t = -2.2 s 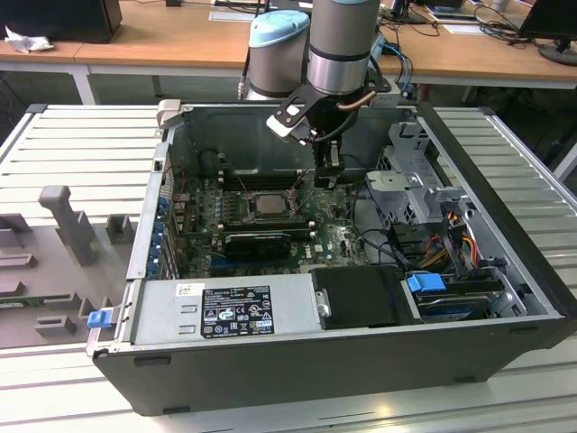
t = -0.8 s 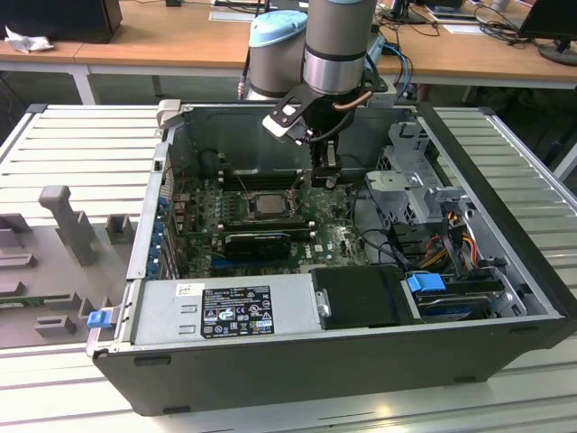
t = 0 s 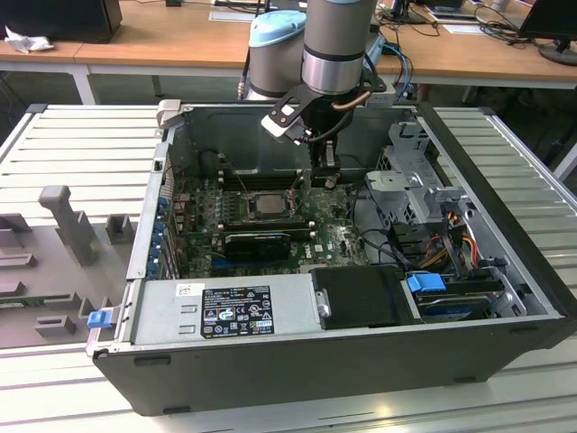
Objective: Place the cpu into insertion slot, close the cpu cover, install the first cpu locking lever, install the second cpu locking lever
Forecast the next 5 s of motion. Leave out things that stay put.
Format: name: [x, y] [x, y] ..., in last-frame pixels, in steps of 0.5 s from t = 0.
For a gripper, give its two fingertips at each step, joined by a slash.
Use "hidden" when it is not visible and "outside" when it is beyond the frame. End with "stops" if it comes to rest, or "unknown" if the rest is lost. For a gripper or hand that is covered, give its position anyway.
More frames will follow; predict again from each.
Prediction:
metal CPU socket cover: [298, 189] [297, 189] [297, 189] [297, 189] [296, 189] [292, 189] [288, 190] [283, 194] [278, 197] [272, 201] [272, 202]
gripper: [317, 187]/[317, 187] [316, 187]/[316, 187] [316, 187]/[316, 187] [316, 187]/[316, 187] [313, 187]/[313, 187] [306, 187]/[306, 187] [299, 188]/[299, 188] [288, 193]/[288, 193] [282, 197]/[282, 197] [279, 197]/[279, 197] [276, 197]/[276, 197]

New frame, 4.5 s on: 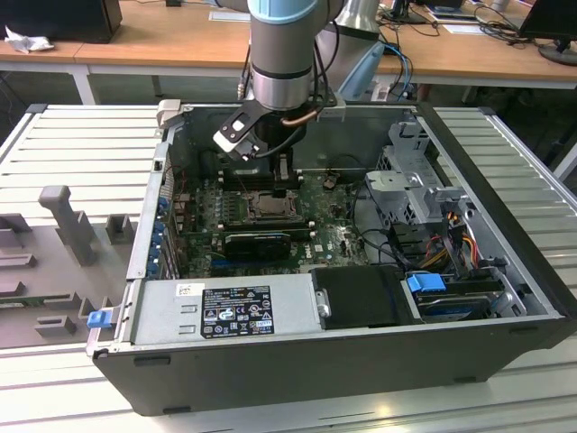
gripper: [279, 197]/[279, 197] [276, 197]/[276, 197] [275, 197]/[275, 197] [274, 197]/[274, 197] [273, 197]/[273, 197] [271, 197]/[271, 197] [271, 195]/[271, 195] [271, 192]/[271, 191] [271, 189]/[271, 189] stops

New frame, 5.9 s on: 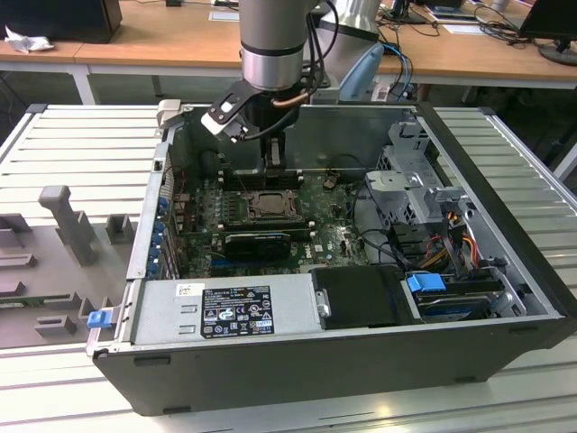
gripper: [272, 186]/[272, 185] [272, 185]/[272, 185] [272, 185]/[272, 185] [272, 185]/[272, 184] [272, 184]/[272, 183] [272, 182]/[272, 182] [272, 181]/[272, 181] [272, 179]/[272, 178] [273, 172]/[272, 172] stops

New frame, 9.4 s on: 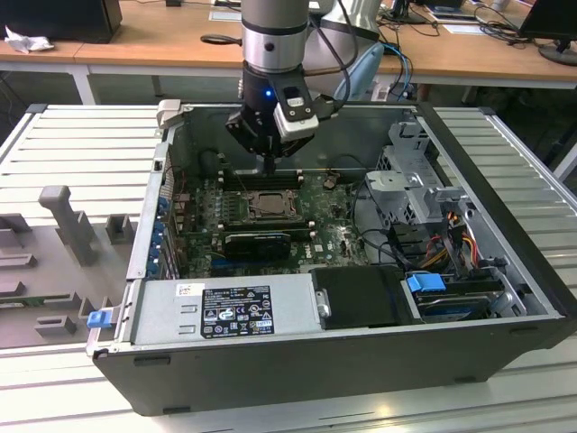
gripper: [270, 175]/[269, 175] [269, 175]/[269, 175] [269, 175]/[268, 175] [260, 175]/[260, 175] [252, 176]/[252, 176] [247, 176]/[246, 176] [242, 176]/[242, 176] [232, 176]/[231, 176] [228, 176]/[228, 176] [224, 175]/[224, 175] [224, 173]/[223, 173]

